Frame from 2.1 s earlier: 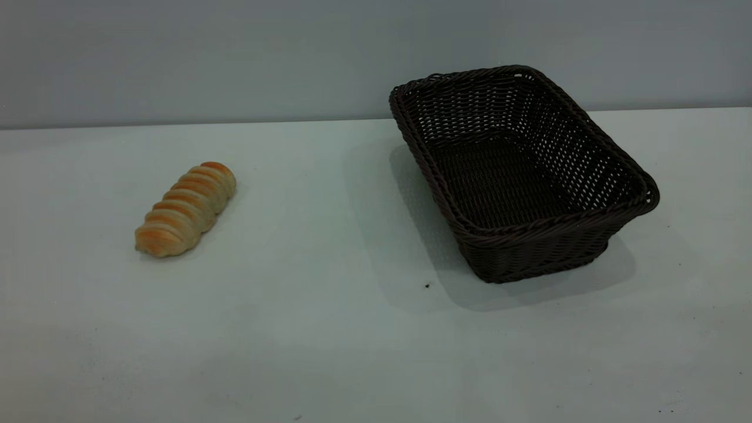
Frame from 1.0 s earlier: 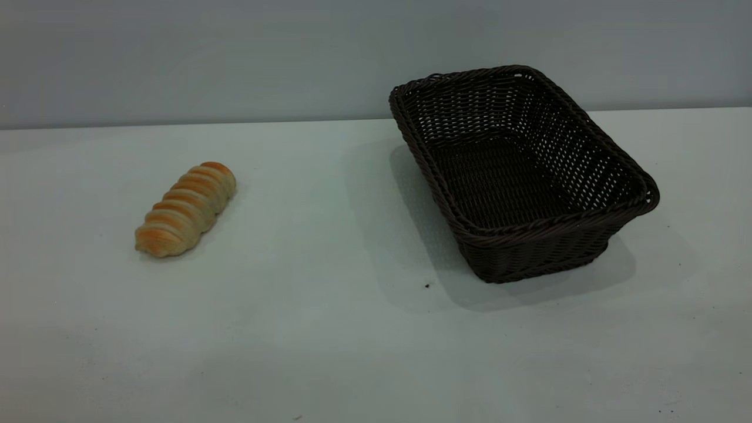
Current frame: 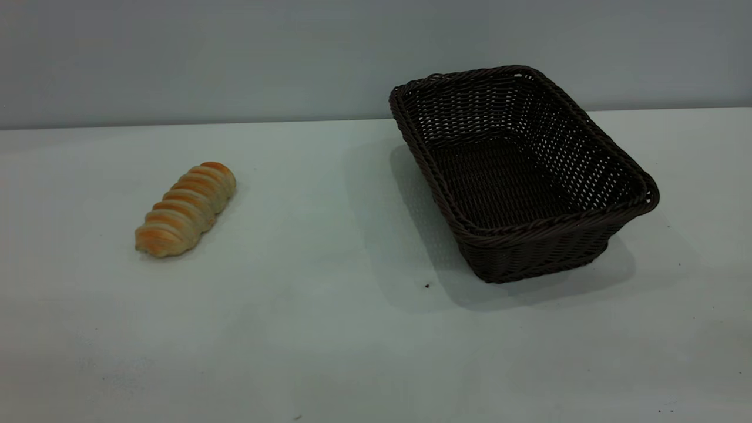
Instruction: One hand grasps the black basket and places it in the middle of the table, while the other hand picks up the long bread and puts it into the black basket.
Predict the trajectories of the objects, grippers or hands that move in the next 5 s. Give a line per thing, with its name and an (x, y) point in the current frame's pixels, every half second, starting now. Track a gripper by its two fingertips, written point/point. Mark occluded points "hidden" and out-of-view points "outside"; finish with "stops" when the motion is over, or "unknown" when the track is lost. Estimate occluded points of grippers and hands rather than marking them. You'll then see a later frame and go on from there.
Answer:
black wicker basket: (522, 175) (522, 175) (522, 175) (522, 175) (522, 175) (522, 175) (448, 175) (372, 174) (355, 224) (368, 250) (371, 249)
robot's right gripper: outside outside (691, 222)/(739, 216) (541, 231)/(593, 243) (529, 209)/(574, 242) (549, 217)/(588, 252) (568, 231)/(585, 247) (540, 178)/(548, 181) (468, 210)/(475, 212) (493, 216)/(502, 217) (494, 217)/(509, 221)

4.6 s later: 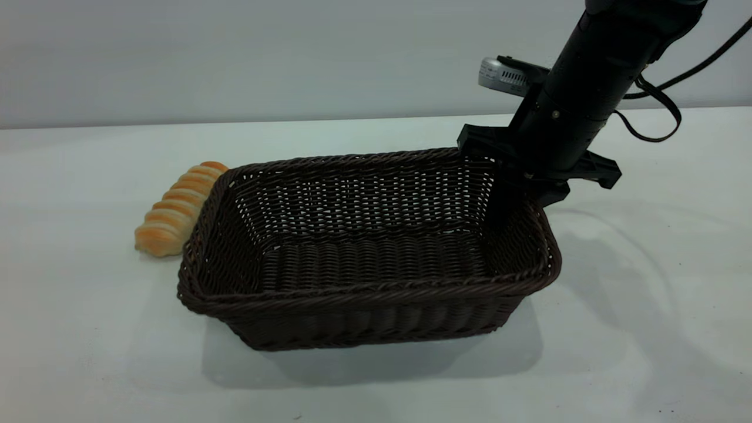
long ridged bread: (186, 209) (186, 209) (186, 209) (186, 209) (186, 209) (186, 209) (186, 209) (186, 211) (183, 209) (162, 91) (298, 161)
robot's left gripper: outside outside outside outside outside (73, 166)/(112, 181) (134, 193)/(160, 213) (150, 212)/(175, 231) (159, 230)/(165, 234) (145, 103)/(149, 104) (270, 166)/(273, 168)
robot's right gripper: (494, 217)/(504, 219) (491, 218)/(515, 223) (524, 135)/(570, 144) (710, 59)/outside outside outside outside outside stops

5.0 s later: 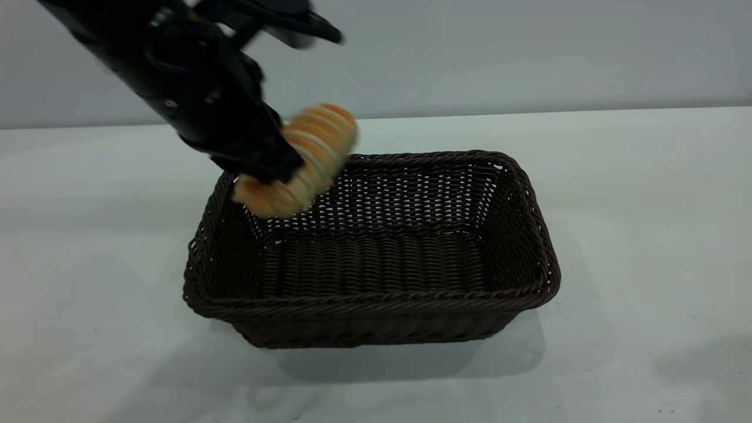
long ridged bread: (298, 161) (309, 206) (319, 251) (322, 262) stops
robot's left gripper: (270, 166)/(273, 168) (293, 171)/(322, 195) outside outside outside outside outside outside outside outside outside

